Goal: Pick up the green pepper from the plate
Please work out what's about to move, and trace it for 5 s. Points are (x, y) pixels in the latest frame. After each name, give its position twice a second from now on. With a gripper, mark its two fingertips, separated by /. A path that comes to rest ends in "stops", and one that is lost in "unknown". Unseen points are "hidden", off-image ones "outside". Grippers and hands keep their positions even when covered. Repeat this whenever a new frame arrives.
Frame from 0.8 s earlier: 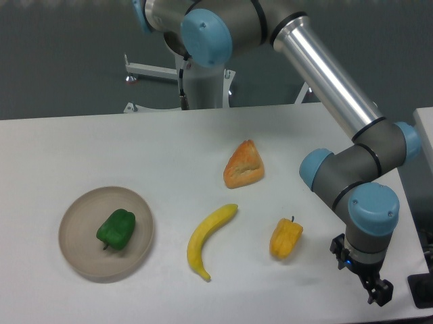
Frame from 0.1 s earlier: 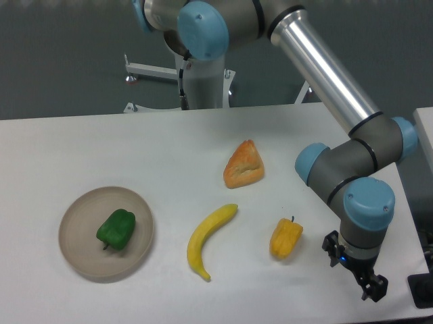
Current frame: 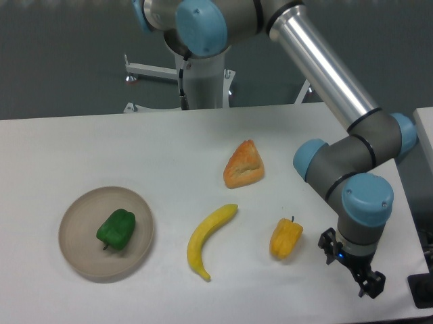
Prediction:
green pepper: (116, 229) (116, 229) (116, 229) (116, 229) (116, 229) (116, 229) (116, 229) (116, 229) (114, 229) (113, 229) (170, 221)
gripper: (364, 296)/(332, 265) (328, 271)/(291, 247) (257, 246)/(221, 226) (193, 230)/(158, 213) (157, 222)/(122, 208) (142, 217)/(108, 202) (138, 225)/(106, 210) (135, 229)/(103, 214) (128, 228)/(110, 219) (125, 227)/(111, 220) (173, 216)/(160, 208)

